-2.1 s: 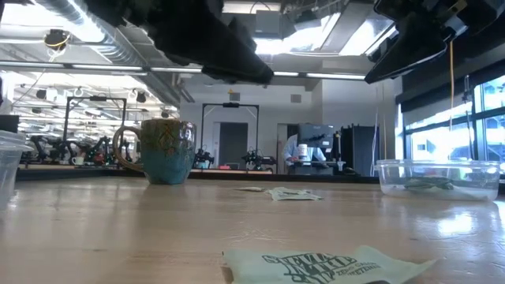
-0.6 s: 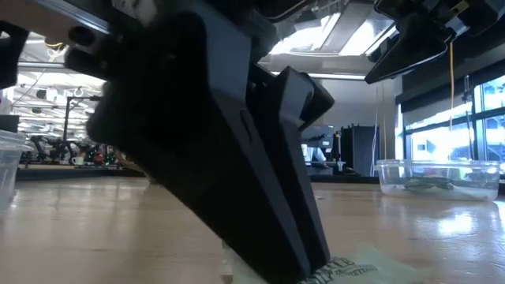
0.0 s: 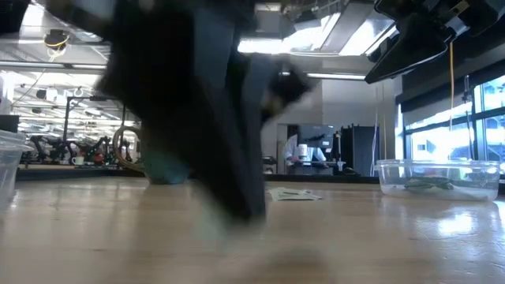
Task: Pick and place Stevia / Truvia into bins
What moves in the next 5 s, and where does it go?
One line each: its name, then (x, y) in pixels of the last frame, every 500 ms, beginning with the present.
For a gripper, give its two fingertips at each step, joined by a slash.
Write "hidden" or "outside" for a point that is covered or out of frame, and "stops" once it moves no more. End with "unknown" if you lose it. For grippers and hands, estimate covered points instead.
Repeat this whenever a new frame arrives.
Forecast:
pale green Stevia packet: (267, 231) (123, 106) hidden hidden hidden hidden hidden hidden hidden hidden hidden
robot's left gripper: (255, 218)/(254, 218) (136, 63)/(136, 63) outside outside outside (48, 48)/(36, 37) (117, 34)/(113, 25) (165, 47)/(160, 37) (185, 59)/(183, 53) stops
robot's right gripper: (374, 75)/(367, 80) (375, 76)/(368, 81) (375, 76)/(368, 81) (375, 76)/(368, 81) (374, 74)/(367, 80) (360, 64)/(353, 69) (335, 85)/(328, 88) (321, 126)/(313, 126) (300, 177)/(295, 175) (314, 195)/(310, 193) (318, 196)/(318, 196)

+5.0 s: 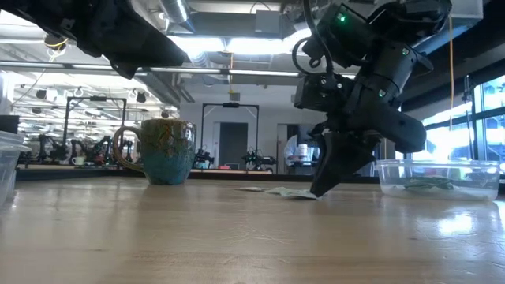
pale green Stevia packet: (293, 193) (277, 170) (251, 115) (243, 42) (242, 43) (243, 42) (197, 38) (117, 45) (71, 59) hidden hidden
robot's left gripper: (184, 59)/(182, 53) (184, 59)/(182, 54) (178, 85)/(169, 84) (220, 55)/(206, 70) (232, 35)/(222, 50) (222, 38)/(222, 38) (212, 19)/(212, 19) (94, 46)/(94, 46) (35, 21)/(35, 21) outside outside
robot's right gripper: (318, 196)/(318, 196) (305, 184)/(305, 184) (272, 118)/(272, 118) (266, 53)/(266, 53) (265, 52)/(265, 52) (264, 51)/(264, 51) (266, 95)/(260, 103) (283, 138)/(278, 138) (292, 163)/(291, 162) (284, 160)/(284, 159) (279, 158)/(279, 156)

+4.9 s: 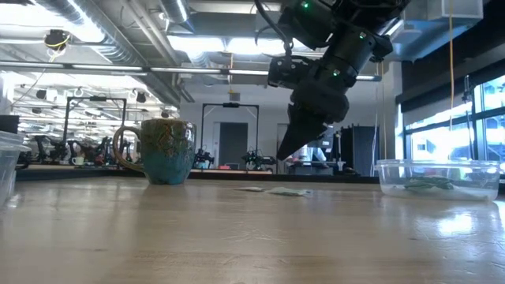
pale green Stevia packet: (288, 192) (288, 192) (288, 192) (288, 192) (288, 192) (288, 192) (288, 192) (287, 189) (284, 184) (279, 165) hidden
robot's left gripper: outside outside outside outside outside (41, 80)/(33, 79) (59, 80)/(53, 81) (60, 82)/(55, 82) (60, 82)/(55, 82) (95, 70)/(89, 72) (198, 31)/(188, 38)
robot's right gripper: (279, 158)/(279, 156) (279, 158)/(280, 157) (280, 158)/(280, 157) (280, 158)/(280, 157) (280, 159)/(281, 157) (284, 161)/(284, 159) (300, 186)/(299, 184) (303, 193)/(302, 191) (304, 199)/(304, 199) (294, 173)/(294, 173) (284, 3)/(284, 3)

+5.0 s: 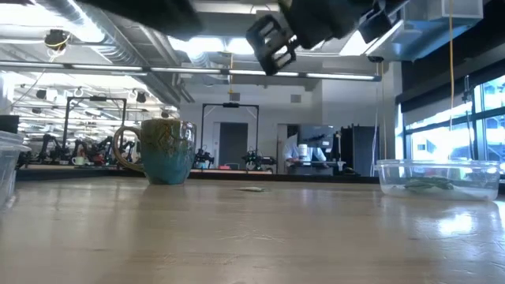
robot's left gripper: (198, 31)/(188, 38) outside outside outside outside outside outside outside (67, 62)/(63, 57) (90, 64)/(87, 62) (72, 95)/(70, 95)
robot's right gripper: (284, 3)/(284, 3) outside outside (291, 11)/(278, 22) (262, 112)/(252, 119) (262, 113)/(252, 118) (262, 113)/(252, 119) (262, 113)/(252, 119) (257, 117)/(247, 119) (247, 174)/(247, 170) (252, 182)/(253, 179)

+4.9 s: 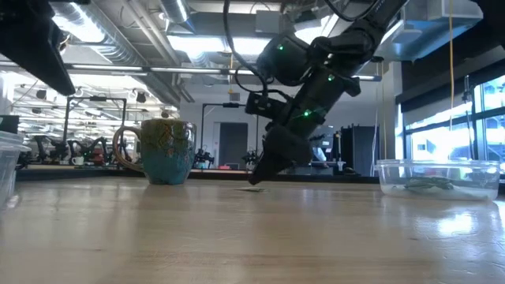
green and white Truvia packet: (252, 189) (252, 189) (253, 189) (257, 189) (260, 190) (260, 191) (260, 191) (260, 191) (260, 190) (259, 188) (260, 181)
robot's right gripper: (251, 181)/(252, 178) (253, 184)/(253, 182) (260, 188)/(261, 186) (263, 189)/(263, 189) (260, 183)/(260, 183) (308, 119)/(308, 119) (312, 88)/(311, 89) (265, 146)/(264, 143) (260, 179)/(260, 177) (260, 194)/(260, 192) (260, 193)/(260, 193)

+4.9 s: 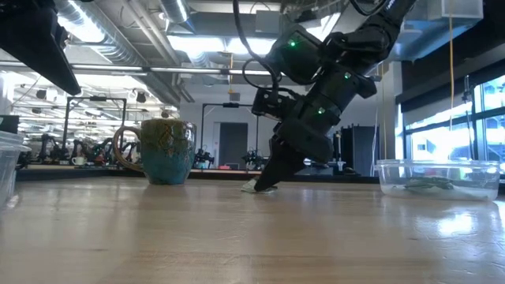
green and white Truvia packet: (259, 186) (267, 158) (368, 159) (429, 163) (425, 173) (418, 181) stops
robot's left gripper: (78, 92)/(76, 91) (78, 92)/(76, 91) (73, 94)/(71, 92) (78, 92)/(76, 91) (95, 85)/(94, 83) (114, 68)/(113, 66) outside outside (129, 31)/(126, 25) (127, 55)/(124, 50) (133, 69)/(132, 66)
robot's right gripper: (261, 194)/(261, 194) (261, 162)/(261, 162) (380, 113)/(380, 113) (439, 169)/(439, 169) (425, 167)/(424, 166) (405, 106)/(402, 109) (403, 57)/(395, 67) (402, 56)/(393, 65) (405, 59)/(395, 69) (403, 79)/(392, 88) (385, 98)/(382, 103)

